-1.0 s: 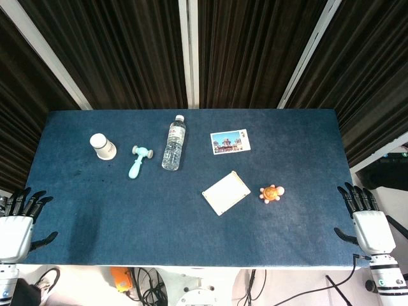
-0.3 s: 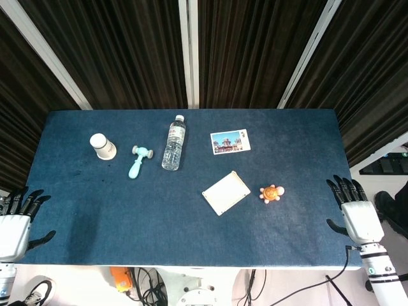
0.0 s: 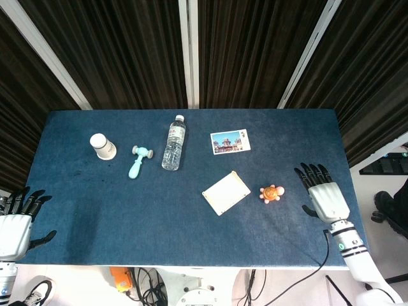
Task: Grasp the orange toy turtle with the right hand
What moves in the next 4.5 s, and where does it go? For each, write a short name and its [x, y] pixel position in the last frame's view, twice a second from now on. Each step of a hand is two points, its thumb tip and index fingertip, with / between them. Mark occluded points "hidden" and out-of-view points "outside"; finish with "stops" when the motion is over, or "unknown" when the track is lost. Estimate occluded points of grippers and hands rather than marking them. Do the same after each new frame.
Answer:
orange toy turtle: [272, 194] [271, 193] [268, 192] [269, 195] [272, 198] [270, 198] [272, 198] [270, 196] [271, 198] [277, 201]
right robot hand: [303, 206]/[295, 168] [275, 198]/[264, 166] [271, 198]/[265, 182] [272, 199]/[267, 185] [275, 204]/[265, 182] [271, 203]/[267, 190] [273, 202]/[270, 190] [275, 201]/[266, 182] [274, 202]/[269, 187] [281, 206]/[272, 183]

